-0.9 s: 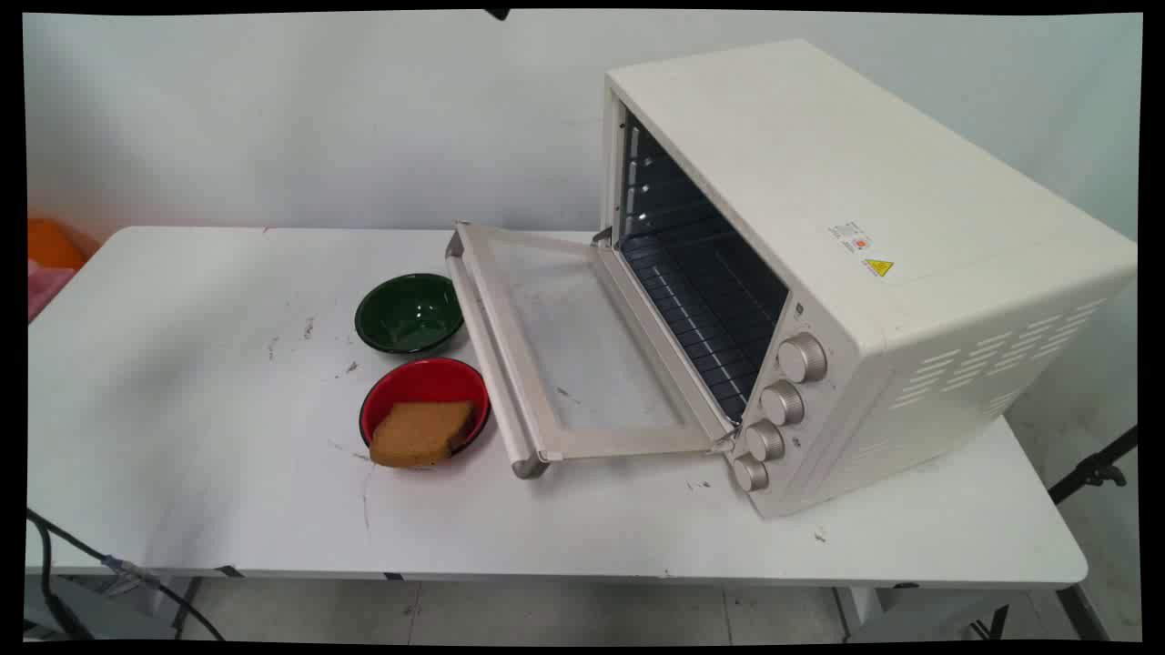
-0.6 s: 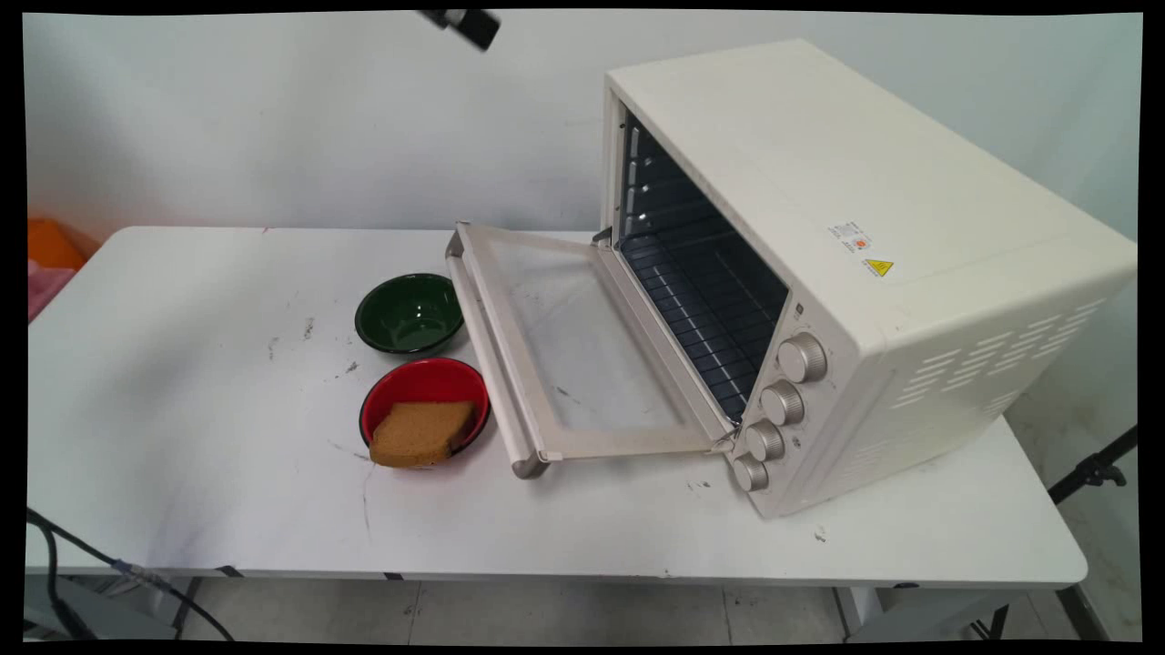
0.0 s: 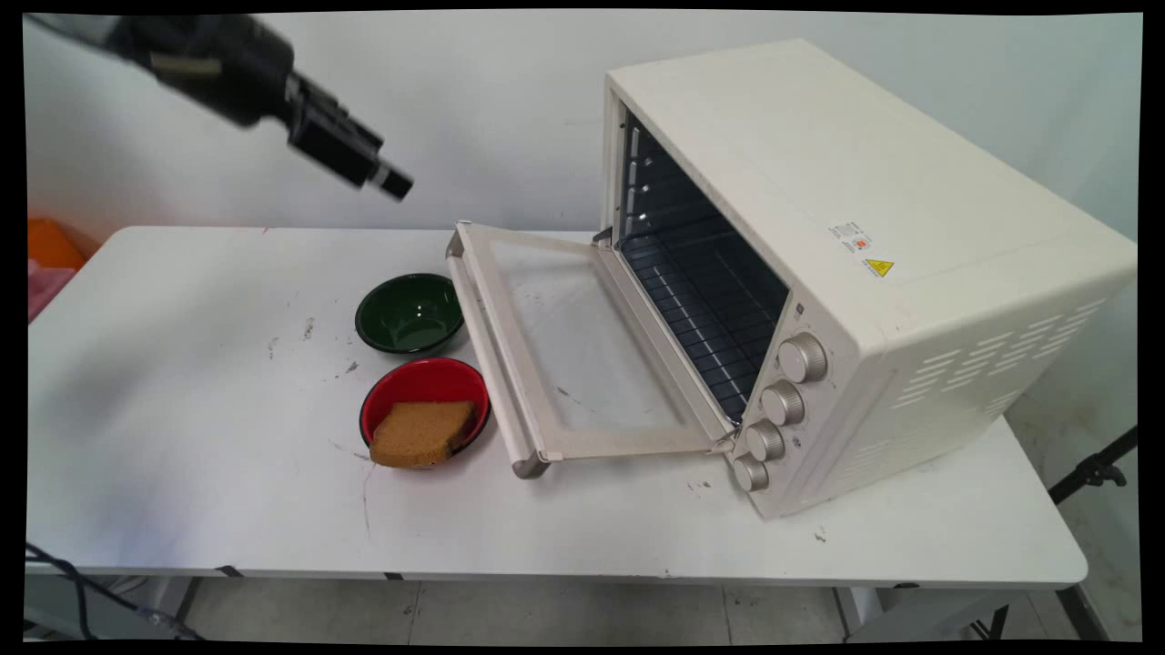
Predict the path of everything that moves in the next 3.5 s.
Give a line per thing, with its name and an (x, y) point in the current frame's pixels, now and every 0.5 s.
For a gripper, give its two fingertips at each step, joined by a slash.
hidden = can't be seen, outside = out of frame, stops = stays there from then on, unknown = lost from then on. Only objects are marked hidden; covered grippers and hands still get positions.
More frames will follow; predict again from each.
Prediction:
oven door with glass window: (573, 346) (573, 346) (573, 346) (573, 346) (573, 346) (573, 344) (605, 318) (639, 291)
robot gripper: (401, 196)/(410, 182) (389, 291)/(398, 280) (408, 337)/(417, 327) (437, 357)/(446, 348) (471, 357)/(479, 346) (477, 355)/(484, 344) (508, 319)/(516, 308) (541, 280)/(550, 269)

